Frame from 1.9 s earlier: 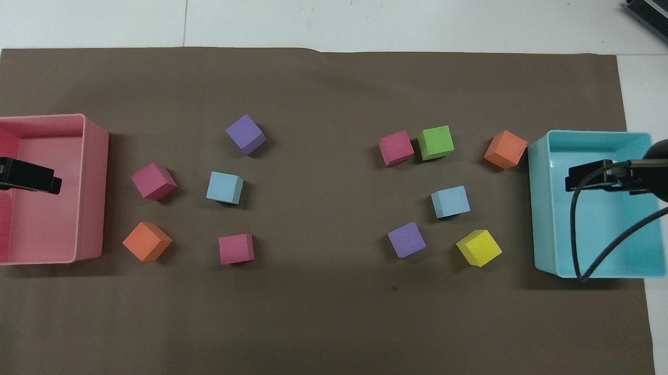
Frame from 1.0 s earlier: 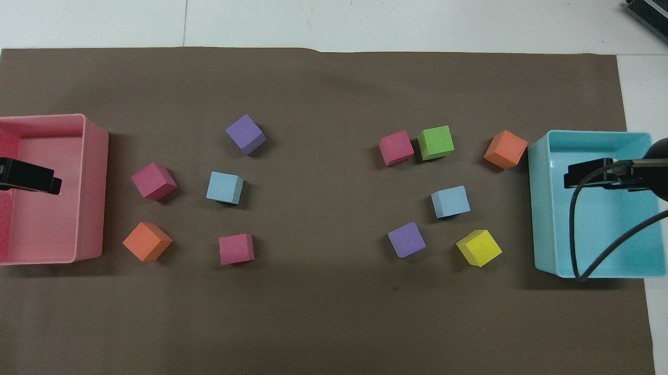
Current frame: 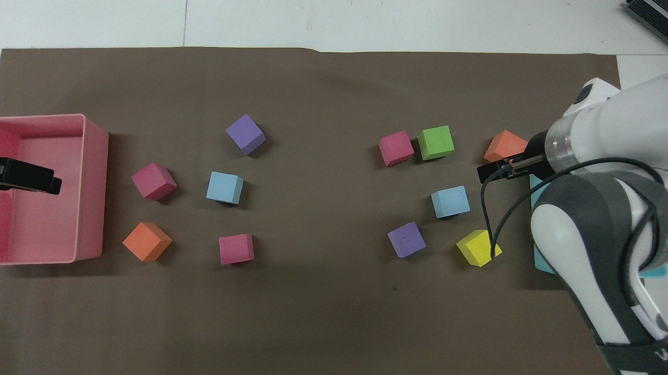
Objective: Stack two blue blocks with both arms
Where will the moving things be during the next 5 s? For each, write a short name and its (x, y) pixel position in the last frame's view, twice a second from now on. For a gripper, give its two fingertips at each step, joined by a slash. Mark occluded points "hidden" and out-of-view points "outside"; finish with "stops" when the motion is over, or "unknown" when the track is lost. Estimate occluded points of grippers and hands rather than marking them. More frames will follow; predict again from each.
light blue block: (450, 201) (450, 201) (450, 201) (450, 201) (450, 201) (449, 202) (449, 202) (449, 202) (446, 199) (433, 187) (396, 184)
robot's right gripper: (521, 162)/(477, 175) (494, 165)/(460, 187) (475, 180)/(444, 202) (461, 187)/(433, 210) (461, 187)/(434, 209) (470, 186)/(443, 209) (467, 189)/(440, 212) (463, 192)/(437, 214) (457, 197)/(435, 210) (442, 182)/(418, 191) (379, 186)/(354, 195)

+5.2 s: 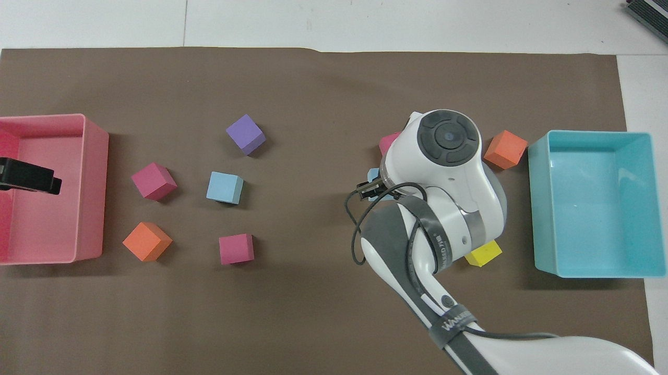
light blue block: (383, 184) hidden hidden hidden (330, 197) stops
robot's left gripper: (53, 186)/outside (53, 186)/outside (53, 186)/outside (53, 186)/outside (53, 184)/outside (81, 160)/(21, 155) (163, 154)/(113, 147) (196, 164)/(152, 158) (227, 173)/(187, 169) (238, 182)/(200, 177) (245, 193)/(208, 187)
robot's right gripper: (359, 191)/(334, 199) (336, 191)/(312, 199) (341, 196)/(318, 204) (347, 191)/(312, 204) (375, 166)/(334, 175) (399, 165)/(360, 167) (373, 171)/(361, 171) (367, 170)/(367, 170) (355, 174)/(354, 174) (355, 179)/(355, 179) (361, 192)/(360, 192)

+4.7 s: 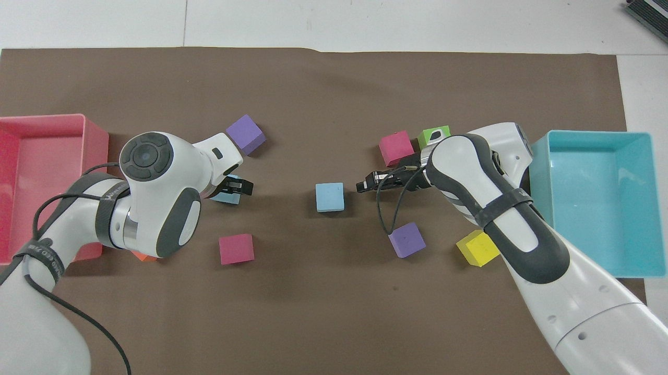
light blue block: (224, 187) (224, 187) (224, 187) (224, 187) (224, 187) (232, 177) (268, 179) (302, 186) hidden hidden hidden
robot's left gripper: (242, 188)/(205, 183) (245, 193)/(208, 187) (244, 193)/(208, 187) (243, 190)/(207, 185) (245, 191)/(209, 186) (237, 180)/(215, 177) (278, 173)/(253, 174) (330, 187)/(305, 192) (351, 192)/(327, 197) (344, 190)/(320, 195) (341, 192)/(317, 196)

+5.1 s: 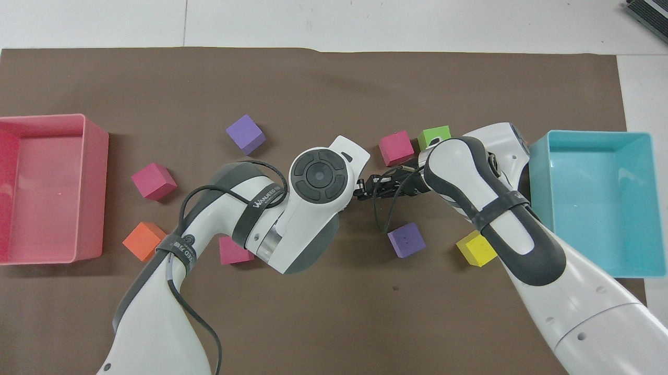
robot's left gripper: (340, 192)/(317, 197) (340, 192)/(316, 196) (340, 194)/(316, 197) (341, 194)/(317, 197) (349, 191)/(309, 193) (338, 176)/(296, 180) (266, 171)/(219, 172) (190, 162)/(142, 160) (119, 152)/(61, 152) (74, 162)/(10, 161) (71, 171)/(8, 170)
robot's right gripper: (359, 196)/(359, 196) (359, 196)/(359, 196) (359, 196)/(359, 196) (359, 196)/(359, 196) (359, 196)/(359, 196) (359, 196)/(359, 196) (371, 191)/(370, 191) (404, 175)/(392, 177) (453, 150)/(417, 162) (518, 134)/(475, 146) (598, 149)/(546, 154)

